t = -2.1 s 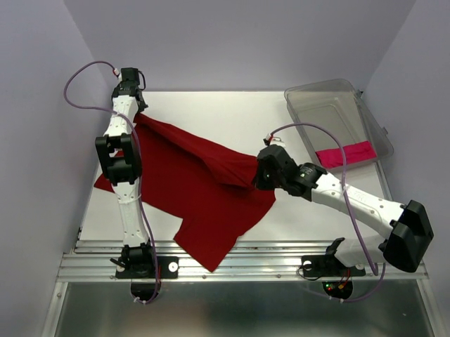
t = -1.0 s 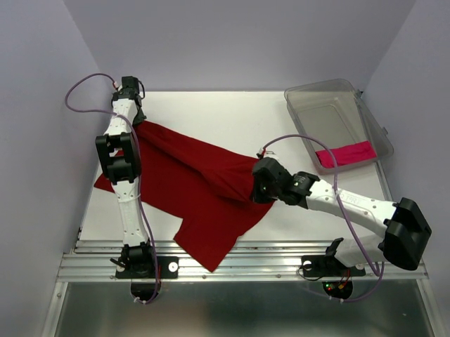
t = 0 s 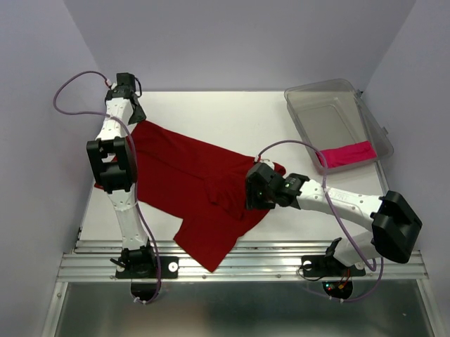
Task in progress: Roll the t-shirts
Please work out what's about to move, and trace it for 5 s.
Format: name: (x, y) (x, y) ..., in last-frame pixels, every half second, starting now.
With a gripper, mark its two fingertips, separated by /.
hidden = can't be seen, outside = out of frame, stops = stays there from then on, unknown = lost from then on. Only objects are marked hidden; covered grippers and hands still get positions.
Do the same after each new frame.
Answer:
robot's left gripper: (125, 129)/(137, 123) (124, 148)/(134, 141) (123, 145)/(134, 138) (129, 143)/(129, 143) (129, 142)/(129, 142) (127, 141)/(127, 141) (122, 144)/(132, 138) (125, 145)/(133, 141) (129, 139)/(129, 139) (128, 139)/(128, 139) (125, 138)/(125, 138)
robot's right gripper: (245, 206)/(256, 205) (237, 209)/(247, 211) (236, 209)/(247, 211) (237, 212)/(246, 214) (242, 210)/(242, 210) (248, 206)/(248, 206) (250, 208)/(250, 208) (250, 209)/(250, 209) (251, 209)/(251, 209) (256, 209)/(256, 209) (254, 217)/(254, 217)

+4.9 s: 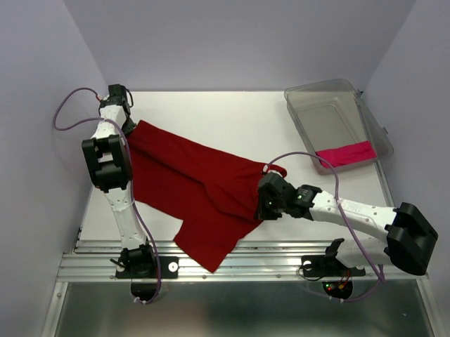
dark red t-shirt: (192, 187) (192, 187) (192, 188) (192, 188) (192, 188) (192, 188) (192, 188) (192, 188) (192, 188) (193, 188) (206, 180)
robot's left gripper: (125, 137)/(125, 137) (123, 143)/(128, 140) (125, 130)/(135, 125) (137, 127)/(147, 123) (136, 127)/(145, 122) (136, 128)/(146, 124) (137, 128)/(146, 124) (138, 128)/(147, 124) (151, 132)/(160, 128) (159, 139)/(168, 136) (163, 135)/(172, 132)
robot's right gripper: (255, 217)/(255, 217) (254, 217)/(256, 217) (259, 221)/(267, 220) (229, 211)/(236, 209) (220, 211)/(227, 208) (222, 206)/(222, 206) (211, 206)/(211, 206) (212, 206)/(217, 203) (255, 169)/(258, 170) (271, 168)/(273, 169) (283, 159)/(285, 160)

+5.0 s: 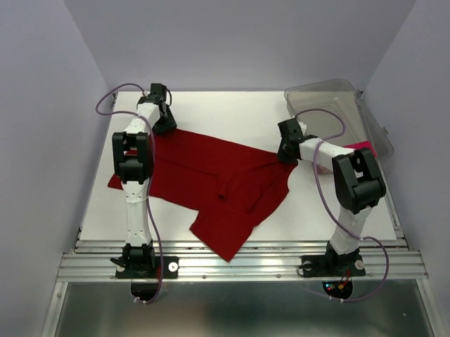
dark red t-shirt: (206, 180) (218, 172) stops
robot's left gripper: (163, 135)/(172, 131) (171, 128)/(179, 124) (152, 126)/(162, 121) (127, 164)/(137, 158) (122, 176)/(132, 169) (128, 178)/(135, 172) (127, 178)/(134, 173) (126, 183)/(132, 178) (128, 183)/(133, 179) (132, 180)/(132, 180) (132, 177)/(132, 177)
robot's right gripper: (283, 159)/(285, 160) (294, 148)/(297, 149) (281, 137)/(287, 138) (263, 161)/(270, 161) (270, 165)/(279, 166) (271, 164)/(280, 165) (275, 166)/(284, 166) (276, 170)/(285, 171) (273, 178)/(282, 178) (249, 217)/(259, 213) (246, 241)/(255, 235)

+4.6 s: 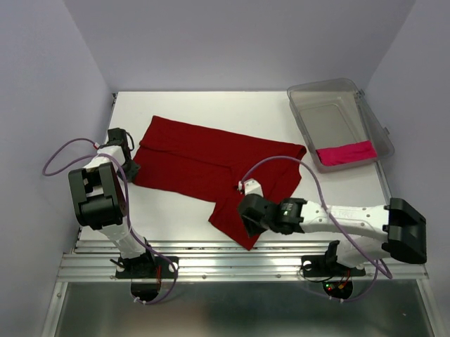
dark red t-shirt: (219, 172) (219, 172) (219, 172) (220, 168) (220, 162) (219, 158) stops
robot's left gripper: (132, 180)/(132, 180) (132, 177)/(132, 177) (134, 177)/(134, 177) (134, 163)/(134, 163) (138, 148)/(138, 148) (140, 149)/(140, 149) (145, 147)/(145, 147) (146, 146)/(146, 146) (139, 148)/(149, 141) (143, 147)/(159, 137) (148, 152)/(163, 142)
robot's right gripper: (246, 226)/(256, 221) (247, 240)/(254, 236) (249, 232)/(249, 232) (253, 207)/(253, 207) (266, 178)/(266, 178) (267, 167)/(267, 167) (271, 162)/(271, 162) (274, 159)/(274, 159) (274, 153)/(274, 153) (265, 149)/(282, 149) (258, 163)/(275, 164)

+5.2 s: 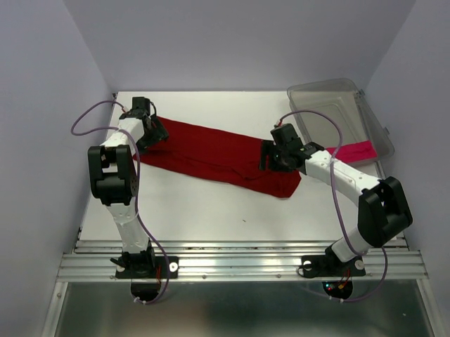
robot's left gripper: (149, 151)/(164, 141) (150, 149)/(165, 140) (150, 149)/(165, 140) (152, 153)/(167, 143) (150, 142)/(165, 133) (150, 138)/(165, 129) (147, 133)/(162, 123) (147, 136)/(163, 127) (148, 139)/(164, 130) (150, 143)/(165, 135) (156, 143)/(172, 135)
robot's right gripper: (259, 167)/(276, 168) (260, 166)/(276, 167) (260, 166)/(276, 167) (259, 166)/(276, 167) (260, 166)/(277, 167) (251, 177)/(268, 176) (244, 178)/(258, 175) (248, 169)/(248, 169) (242, 152)/(244, 152) (254, 146)/(265, 145) (257, 162)/(270, 156)

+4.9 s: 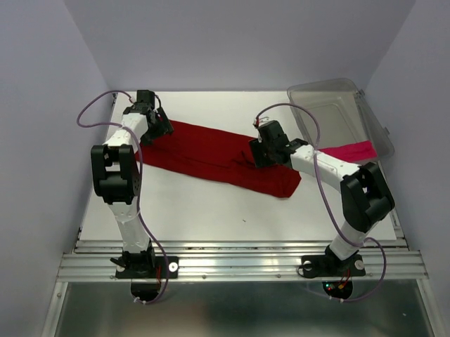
robot's left gripper: (154, 143)/(170, 135) (157, 143)/(173, 135) (157, 144)/(173, 136) (157, 144)/(173, 137) (157, 144)/(173, 137) (157, 144)/(173, 137) (158, 144)/(173, 137) (160, 146)/(176, 138) (155, 142)/(170, 135) (146, 140)/(161, 132) (141, 137)/(156, 128)
robot's right gripper: (257, 161)/(270, 157) (256, 169)/(267, 160) (260, 164)/(266, 159) (261, 155)/(261, 155) (259, 148)/(259, 148) (264, 141)/(270, 138) (264, 147)/(270, 146) (267, 163)/(272, 163) (270, 167)/(274, 167) stops

